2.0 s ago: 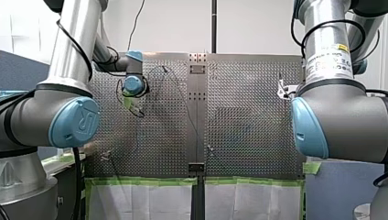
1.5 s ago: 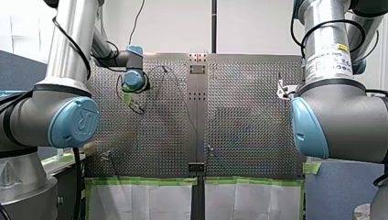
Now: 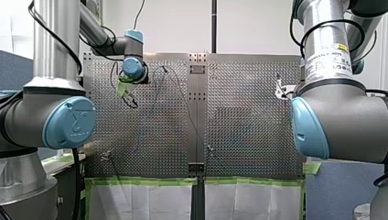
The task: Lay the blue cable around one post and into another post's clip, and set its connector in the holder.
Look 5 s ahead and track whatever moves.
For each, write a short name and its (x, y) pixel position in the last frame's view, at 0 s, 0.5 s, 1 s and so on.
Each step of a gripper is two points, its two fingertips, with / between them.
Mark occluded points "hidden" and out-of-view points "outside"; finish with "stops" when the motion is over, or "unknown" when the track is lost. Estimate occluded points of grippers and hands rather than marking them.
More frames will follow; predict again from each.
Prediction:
left gripper: (150, 75)/(149, 84) (149, 67)/(148, 76) (148, 67)/(146, 76) (148, 68)/(145, 76) (150, 71)/(147, 77) (153, 70)/(150, 77) (157, 69)/(154, 75) (159, 69)/(155, 75) (160, 68)/(154, 74) (164, 68)/(156, 74) (170, 72)/(162, 80)

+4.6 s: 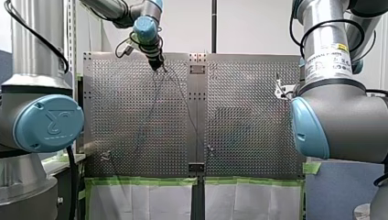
left gripper: (166, 67)/(156, 74) (171, 74)/(163, 82) (177, 81)/(170, 91) (177, 90)/(172, 102) (167, 102)/(166, 115) (158, 113)/(158, 126) (154, 122)/(155, 135) (154, 120)/(155, 133) (157, 111)/(158, 124) (157, 102)/(159, 116) (156, 95)/(158, 109)

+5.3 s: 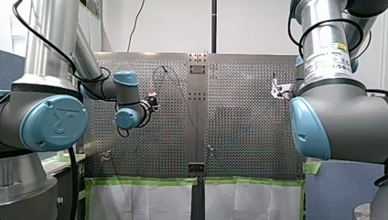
left gripper: (156, 94)/(158, 108) (155, 94)/(157, 108) (155, 96)/(157, 109) (155, 102)/(155, 115) stops
right gripper: (289, 88)/(289, 98) (289, 88)/(289, 98) (289, 88)/(289, 98) (289, 88)/(289, 98) (289, 88)/(289, 98) (288, 88)/(288, 98) (287, 88)/(287, 98) (284, 90)/(285, 100) (281, 90)/(282, 101) (278, 88)/(279, 99) (272, 93)/(273, 104)

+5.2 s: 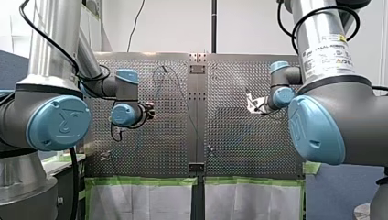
left gripper: (153, 104)/(154, 117) (153, 105)/(153, 118) (151, 109)/(152, 122) (151, 109)/(152, 122) (151, 109)/(152, 122) (151, 109)/(152, 122) (151, 109)/(152, 122) (151, 109)/(152, 122) (151, 110)/(152, 121) (151, 113)/(152, 117) (152, 114)/(152, 117)
right gripper: (268, 96)/(269, 107) (253, 101)/(255, 112) (240, 103)/(241, 114) (224, 112)/(225, 123) (207, 115)/(209, 126) (196, 116)/(197, 127) (201, 117)/(202, 128) stops

